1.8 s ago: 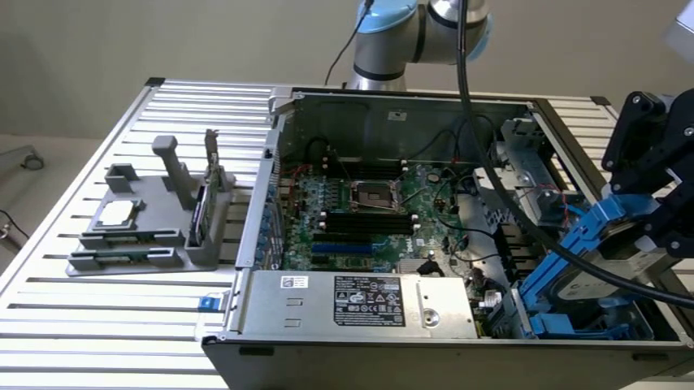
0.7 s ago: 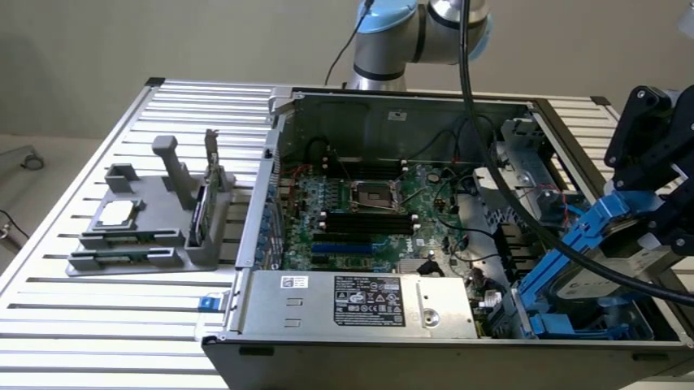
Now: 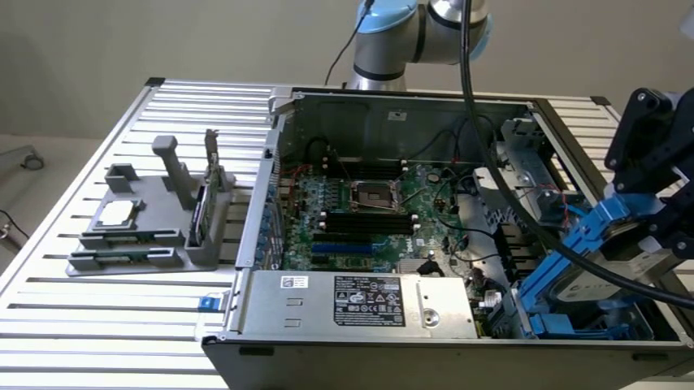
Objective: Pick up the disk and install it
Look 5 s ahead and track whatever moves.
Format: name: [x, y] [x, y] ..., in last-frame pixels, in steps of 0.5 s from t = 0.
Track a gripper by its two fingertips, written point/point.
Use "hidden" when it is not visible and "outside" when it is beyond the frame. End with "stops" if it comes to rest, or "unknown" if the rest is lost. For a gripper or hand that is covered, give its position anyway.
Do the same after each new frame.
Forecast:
gripper: [598, 228]/[615, 253] [598, 230]/[615, 255] [600, 230]/[617, 255] [602, 229]/[619, 254] [603, 228]/[620, 253] [602, 229]/[619, 254] [601, 231]/[618, 255] [600, 232]/[616, 256] [598, 233]/[614, 258] [595, 236]/[611, 260] [591, 229]/[617, 268]

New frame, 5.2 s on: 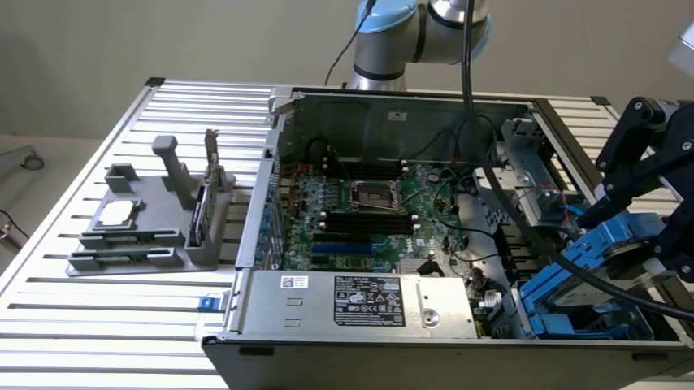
gripper: [589, 226]/[620, 271] [589, 227]/[619, 272] [592, 235]/[612, 265] [594, 238]/[609, 262] [594, 237]/[610, 261] [593, 238]/[608, 262] [590, 237]/[605, 260] stops

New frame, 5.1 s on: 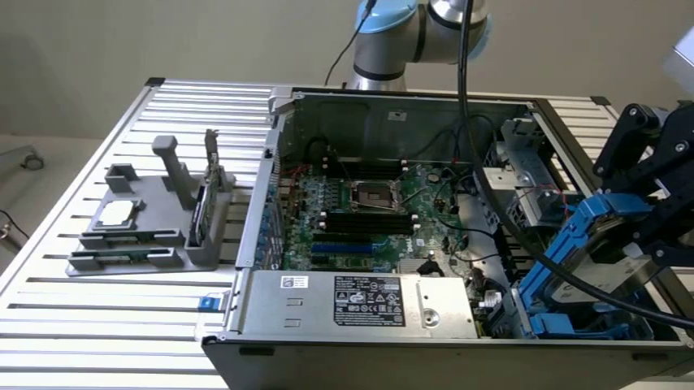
hard drive in blue caddy: [586, 263] [588, 259] [589, 257] [589, 259] [590, 260] [589, 263] [587, 270] [585, 277] stops
gripper: [589, 230]/[603, 255] [595, 224]/[609, 248] [595, 224]/[610, 249] [596, 226]/[611, 251] [596, 229]/[611, 255] [596, 232]/[611, 257] [595, 233]/[611, 259] [590, 220]/[621, 272] [589, 216]/[625, 276] [596, 216]/[632, 275] [597, 217]/[632, 274]

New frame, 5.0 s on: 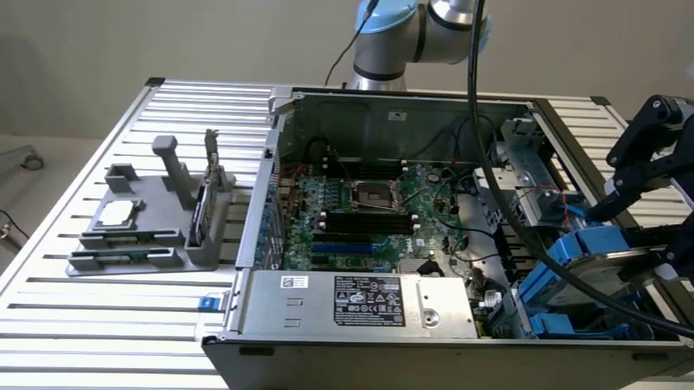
hard drive in blue caddy: [586, 277] [584, 271] [585, 266] [589, 264] [594, 263] [596, 262] [597, 261] [598, 261] [600, 261] stops
gripper: [597, 217]/[632, 274] [601, 231]/[620, 263] [608, 235]/[623, 259] [618, 235]/[633, 259] [622, 234]/[637, 258] [626, 232]/[641, 256] [628, 231]/[643, 255] [626, 231]/[641, 255] [630, 231]/[645, 255] [638, 233]/[654, 257] [638, 237]/[655, 261]

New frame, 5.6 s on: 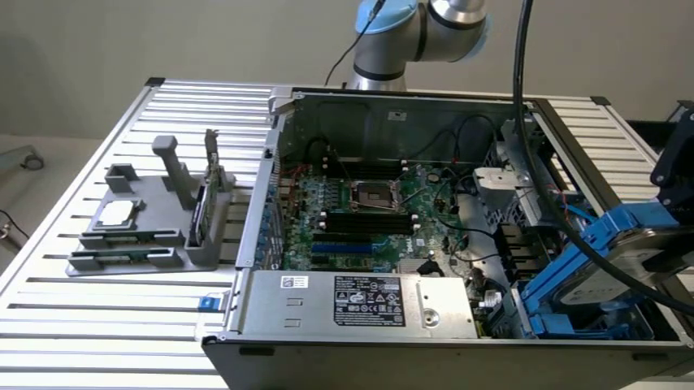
hard drive in blue caddy: [605, 266] [604, 266] [602, 266] [600, 266] [598, 265] [595, 267] [592, 272] [589, 276] [585, 281] stops
gripper: [637, 241]/[653, 265] [634, 244]/[649, 267] [632, 243]/[647, 267] [630, 240]/[645, 264] [628, 237]/[643, 260] [627, 236]/[642, 260] [626, 240]/[640, 264] [622, 244]/[636, 268] [620, 241]/[638, 272] [617, 234]/[644, 279] [616, 234]/[643, 279]

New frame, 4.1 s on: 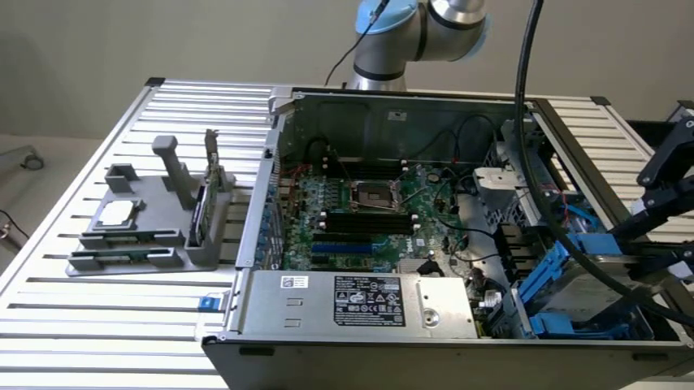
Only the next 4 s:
gripper: [619, 240]/[638, 272] [617, 234]/[644, 279] [616, 234]/[643, 279] [618, 243]/[635, 272] [620, 246]/[633, 269] [620, 246]/[633, 269] [618, 244]/[631, 266] [617, 240]/[629, 262] [616, 239]/[628, 261]

